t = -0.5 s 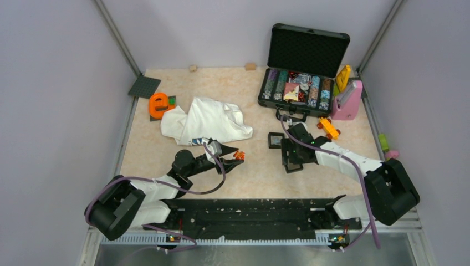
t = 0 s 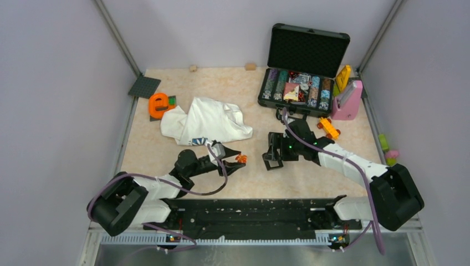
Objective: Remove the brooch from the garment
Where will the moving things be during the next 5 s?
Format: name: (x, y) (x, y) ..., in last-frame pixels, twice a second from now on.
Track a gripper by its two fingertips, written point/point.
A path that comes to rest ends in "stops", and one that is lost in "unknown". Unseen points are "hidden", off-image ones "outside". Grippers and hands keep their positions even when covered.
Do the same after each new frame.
orange brooch: (242, 159) (243, 160) (245, 162) (245, 162) (245, 162) (245, 162) (244, 165) (245, 168) stops
small black square box: (272, 161) (268, 163) (264, 164) (261, 165) (261, 165) (258, 166) (251, 169) stops
robot's left gripper: (242, 154)/(246, 163) (247, 157)/(250, 166) (246, 157)/(249, 166) (246, 158)/(249, 167) (245, 158)/(249, 167) (246, 157)/(249, 166) (244, 160)/(248, 169) (245, 162)/(248, 172) (246, 162)/(249, 171) stops
robot's right gripper: (266, 158)/(279, 158) (258, 161)/(270, 161) (254, 162)/(266, 160) (255, 163)/(267, 162) (256, 163)/(268, 161) (252, 159)/(264, 160) (248, 160)/(257, 163) stops

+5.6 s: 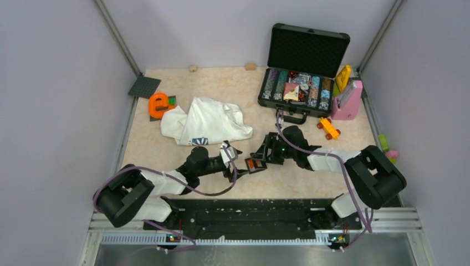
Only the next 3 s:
orange brooch: (254, 165) (274, 159) (281, 157) stops
small black square box: (256, 165) (274, 159) (281, 157) stops
robot's left gripper: (243, 153)/(250, 171) (238, 149)/(247, 165) (235, 146)/(245, 163) (225, 139)/(240, 153) (172, 125)/(192, 124) (161, 132)/(179, 129) (161, 127)/(180, 124)
robot's right gripper: (253, 157)/(263, 160) (269, 154)/(282, 155) (274, 153)/(293, 154) (282, 141)/(302, 142) (312, 129)/(333, 134) (313, 131)/(333, 133) (318, 127)/(338, 130)

